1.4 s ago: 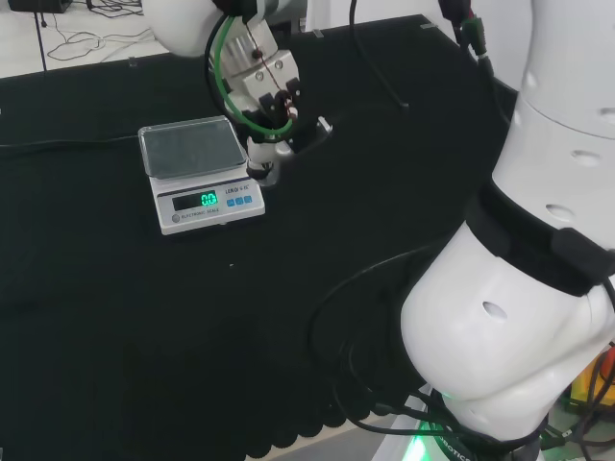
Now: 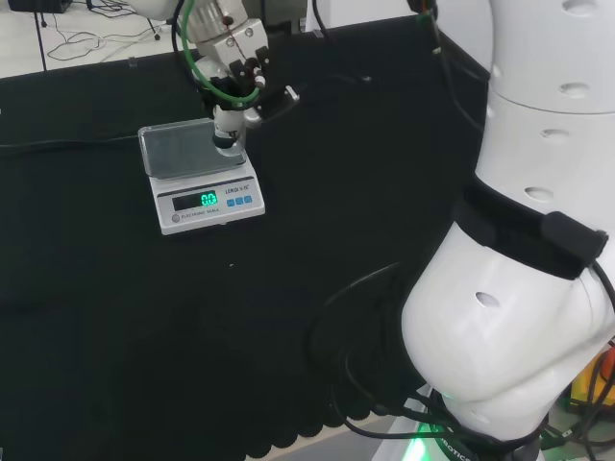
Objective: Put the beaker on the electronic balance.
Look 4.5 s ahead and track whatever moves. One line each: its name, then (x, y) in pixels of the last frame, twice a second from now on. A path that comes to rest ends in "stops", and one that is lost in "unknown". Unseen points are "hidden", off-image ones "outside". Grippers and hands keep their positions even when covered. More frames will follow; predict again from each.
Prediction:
clear glass beaker: (230, 130) (221, 134) (212, 139) (203, 144) (201, 138) stops
robot's hand: (217, 132) (196, 138) (189, 150) (190, 147) (188, 144) (188, 138) (189, 144) (183, 133) (166, 107) (192, 91)

